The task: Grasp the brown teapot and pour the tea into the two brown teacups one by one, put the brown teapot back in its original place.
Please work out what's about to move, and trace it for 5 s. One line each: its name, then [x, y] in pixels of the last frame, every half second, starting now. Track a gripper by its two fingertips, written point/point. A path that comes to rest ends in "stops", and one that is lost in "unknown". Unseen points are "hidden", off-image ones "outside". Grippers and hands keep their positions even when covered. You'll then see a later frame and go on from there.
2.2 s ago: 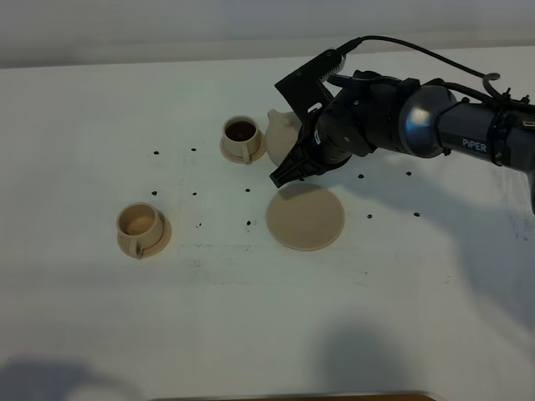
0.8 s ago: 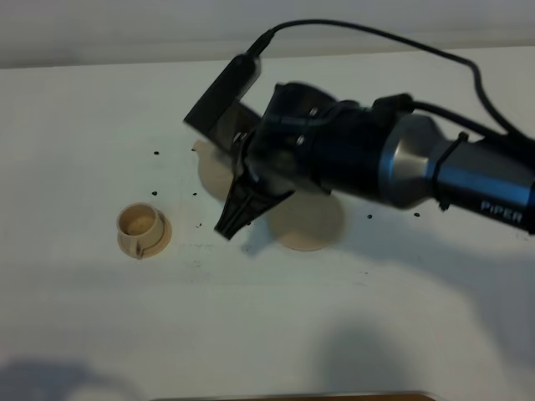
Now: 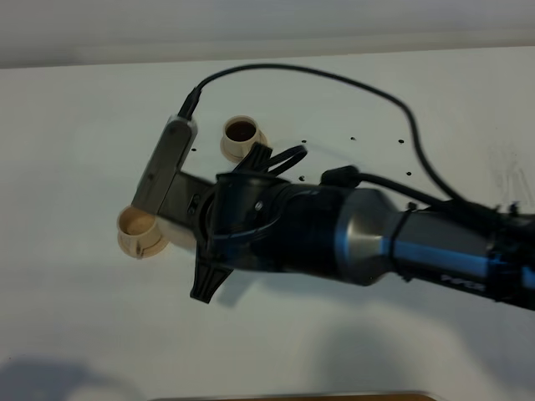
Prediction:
brown teapot: [191, 217] [186, 221] [184, 216] [183, 210] [182, 205] [182, 201] [182, 198] [180, 195] stops
black robot gripper: [225, 231]/[228, 221] [220, 226]/[221, 217] [219, 219]/[220, 210] [218, 212]/[218, 203] [217, 204]/[217, 195] [217, 198]/[216, 190] [216, 194]/[214, 185] [214, 190]/[212, 181] [212, 186]/[209, 178] stops

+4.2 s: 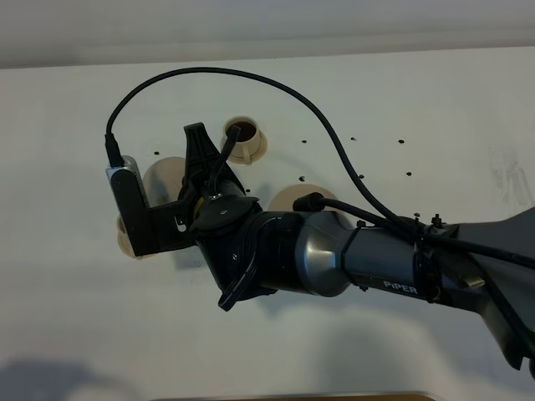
black robot gripper: [211, 184]/[207, 175] [211, 184]/[207, 175] [211, 184]/[207, 175] [209, 184]/[205, 175] [208, 183]/[204, 175] [210, 182]/[206, 174] [212, 181]/[208, 173] [210, 179]/[205, 171] [207, 177]/[202, 170] [203, 177]/[198, 169] [200, 174]/[195, 167]

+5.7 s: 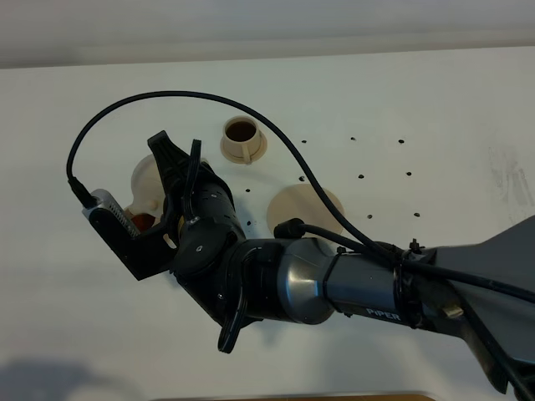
brown teapot: [166, 185] [166, 185] [166, 184] [166, 184] [166, 184] [166, 184] [163, 184] [160, 183] [155, 182] [152, 181] [151, 180]
black robot gripper: [200, 171]/[195, 164] [201, 170]/[196, 163] [201, 170]/[196, 162] [201, 170]/[196, 162] [201, 170]/[196, 162] [201, 170]/[196, 162] [198, 170]/[192, 163] [194, 168]/[188, 161] [189, 167]/[183, 160] [185, 165]/[179, 158] [184, 164]/[178, 157]

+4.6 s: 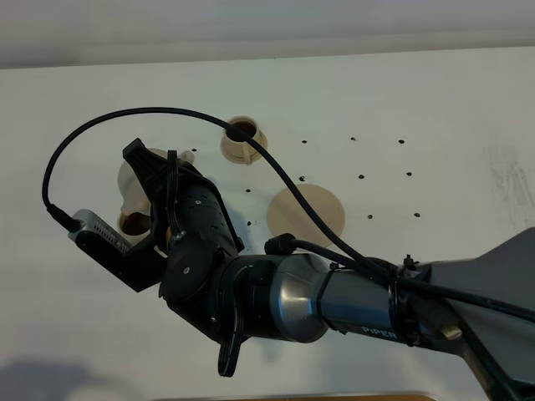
brown teapot: [151, 180] [150, 180] [150, 180] [150, 180] [150, 180] [151, 180] [154, 184] [155, 187] [165, 171] [194, 192] [186, 218]
black robot gripper: [185, 165]/[179, 158] [184, 164]/[178, 157] [183, 163]/[177, 156] [183, 163]/[177, 156] [183, 163]/[177, 156] [184, 164]/[178, 157] [186, 168]/[181, 161] [191, 176]/[185, 168] [205, 171]/[203, 162] [231, 209]/[234, 199] [220, 239]/[226, 230]

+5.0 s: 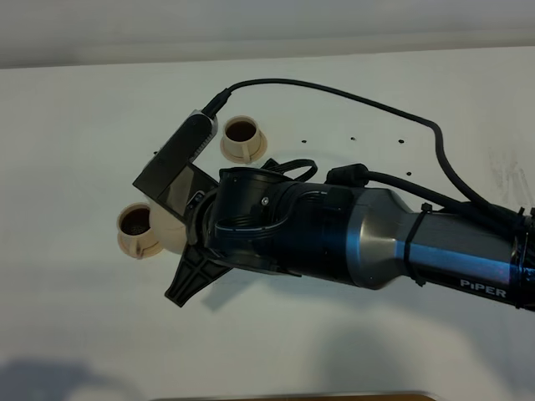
brown teapot: [186, 218] [190, 234] [191, 239] [230, 171] [275, 174] [290, 186] [300, 194] [303, 203] [303, 207] [304, 211] [306, 213]
black robot gripper: [220, 239]/[226, 230] [221, 255]/[227, 247] [220, 260]/[227, 251] [259, 195]/[266, 186] [298, 200]/[306, 193] [310, 212]/[318, 207] [317, 221]/[326, 216] [320, 229]/[328, 224] [319, 234]/[327, 229] [320, 238]/[329, 233] [316, 241]/[346, 229]

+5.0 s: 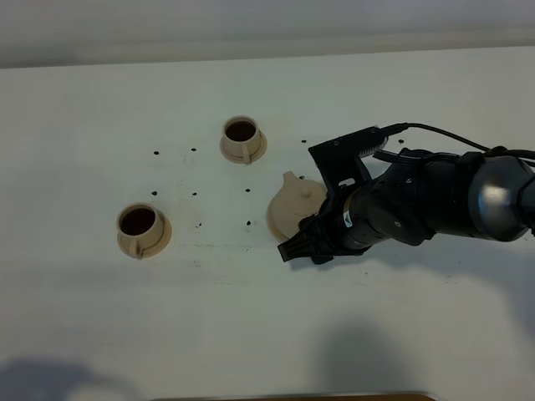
black robot gripper: [313, 245]/[343, 232] [360, 201]/[383, 187] [446, 171]/[462, 154] outside outside outside outside outside outside outside outside

